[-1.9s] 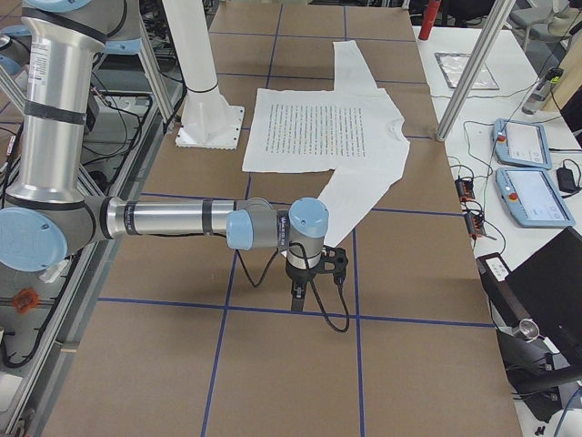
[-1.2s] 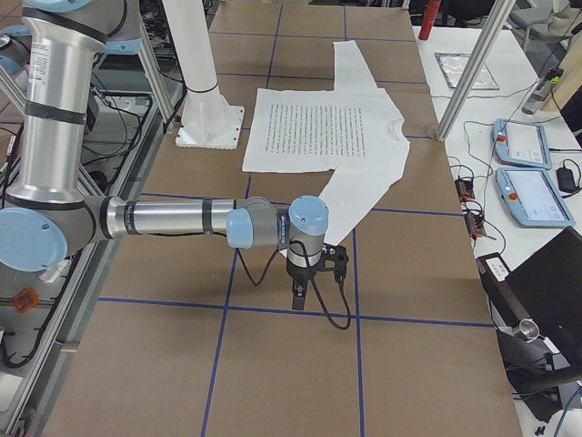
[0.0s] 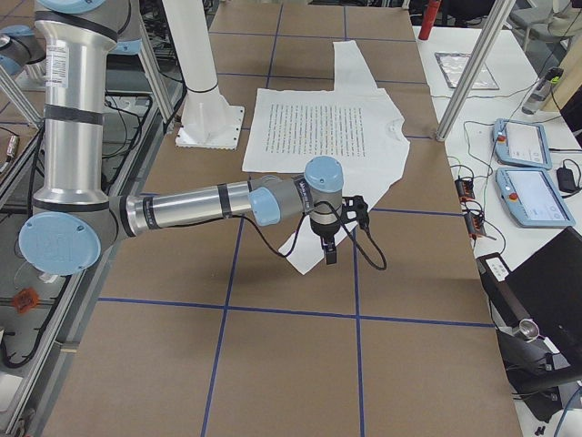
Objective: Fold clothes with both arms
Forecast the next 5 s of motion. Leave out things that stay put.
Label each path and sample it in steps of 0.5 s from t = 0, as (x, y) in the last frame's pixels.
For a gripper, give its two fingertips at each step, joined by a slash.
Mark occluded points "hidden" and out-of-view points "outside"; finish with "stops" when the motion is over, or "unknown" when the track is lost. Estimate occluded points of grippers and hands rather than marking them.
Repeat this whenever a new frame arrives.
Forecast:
white printed long-sleeve shirt: (332, 146) (332, 146) (332, 146) (332, 146) (332, 146) (332, 145) (332, 145) (332, 145) (333, 141) (334, 136) (334, 131)
robot's right gripper: (323, 234)/(329, 261) (314, 229)/(314, 253) (306, 242)/(305, 266) (308, 253)/(307, 273) (308, 256)/(306, 276) (306, 259)/(305, 277) (305, 266)/(304, 272) (310, 255)/(310, 256) (333, 210)/(333, 210) (356, 152)/(356, 153) (372, 106)/(372, 107)

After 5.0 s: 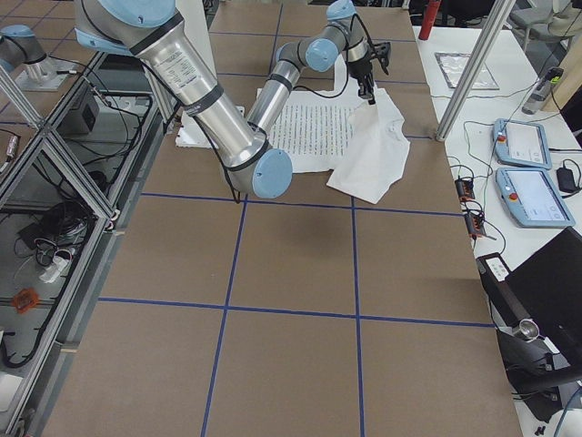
robot's left gripper: outside outside outside outside outside outside outside outside/(338, 2) (343, 10)/(338, 16) (341, 21)/(338, 29) (337, 34)/(334, 41)
robot's right gripper: (372, 105)/(372, 105) (382, 85)/(382, 85) (376, 77)/(376, 77) (359, 77)/(359, 78) (351, 75)/(351, 75) (349, 63)/(349, 71) (354, 68)/(352, 82) (367, 95)/(369, 108) (358, 140)/(366, 157) (346, 162)/(354, 182) (346, 165)/(353, 185)

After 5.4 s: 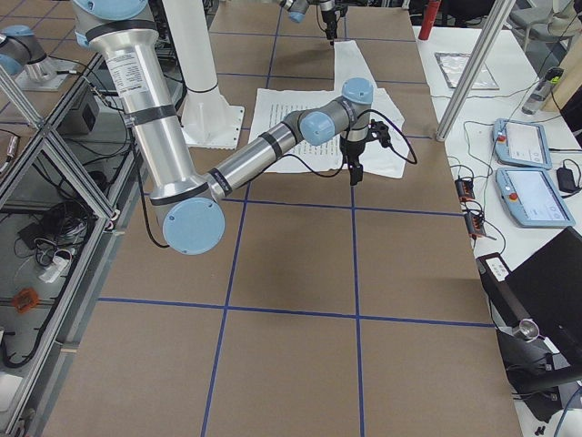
robot's left gripper: (336, 40)/(332, 46) (336, 43)/(333, 49) (335, 46)/(333, 48) (339, 46)/(339, 47) (344, 48)/(344, 48) (352, 55)/(352, 55) (357, 70)/(357, 70) (355, 90)/(355, 90) (337, 111)/(337, 111) (324, 124)/(324, 124) (323, 130)/(323, 130)

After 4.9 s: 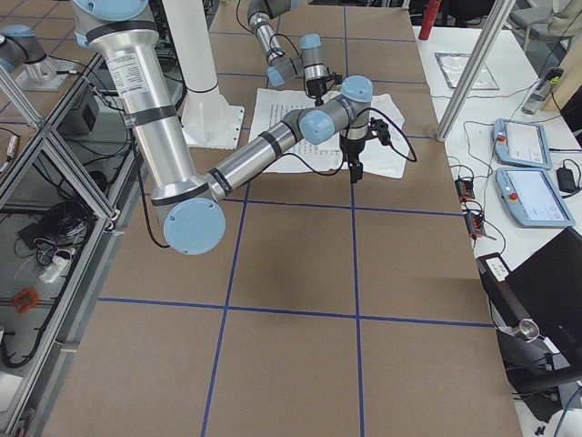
robot's left gripper: (323, 130)/(323, 130) (327, 120)/(326, 120) (333, 92)/(329, 94) (338, 68)/(332, 71) stops
robot's right gripper: (345, 162)/(353, 182) (347, 156)/(354, 176) (346, 134)/(349, 152) (347, 127)/(348, 140) (344, 129)/(345, 140) (339, 135)/(341, 144) (343, 132)/(345, 140) (345, 136)/(347, 143) (345, 139)/(347, 146) (342, 148)/(347, 152) (345, 148)/(349, 153)

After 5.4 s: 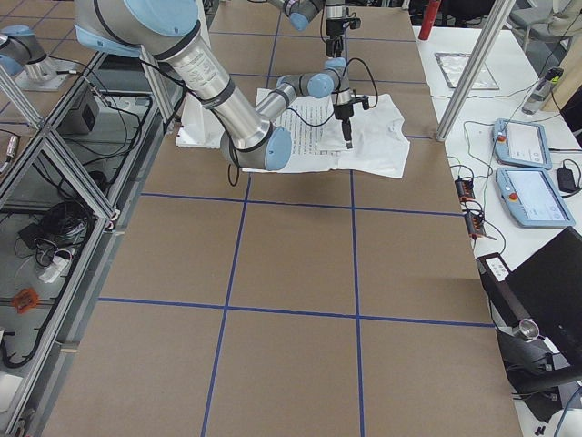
robot's left gripper: (338, 65)/(332, 68) (338, 65)/(331, 68) (338, 65)/(331, 68) (338, 65)/(331, 68) (338, 64)/(331, 68) (338, 64)/(332, 68) (333, 60)/(327, 64) (312, 58)/(308, 63) (286, 76)/(284, 83) (274, 87)/(272, 94) (269, 90)/(267, 96)
robot's right gripper: (349, 141)/(350, 149) (351, 142)/(350, 150) (349, 147)/(347, 153) (345, 150)/(345, 155) (343, 154)/(346, 157) (346, 149)/(349, 153) (328, 142)/(329, 156) (293, 142)/(291, 159) (279, 142)/(276, 159) stops

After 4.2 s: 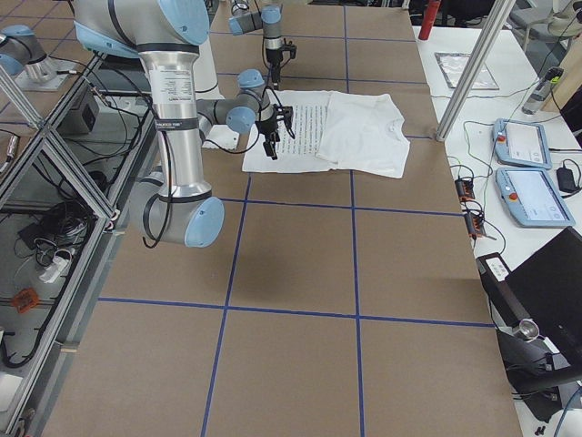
robot's left gripper: (280, 83)/(278, 90) (271, 89)/(269, 95) (268, 90)/(266, 96) (266, 92)/(265, 95) (264, 88)/(264, 89) stops
robot's right gripper: (278, 143)/(276, 159) (278, 143)/(276, 159) (278, 143)/(276, 160) (278, 144)/(276, 160) (276, 144)/(273, 161) (265, 150)/(262, 165) (259, 156)/(256, 169) (254, 158)/(251, 170) (253, 160)/(250, 170) (251, 163)/(249, 171) (251, 164)/(251, 166)

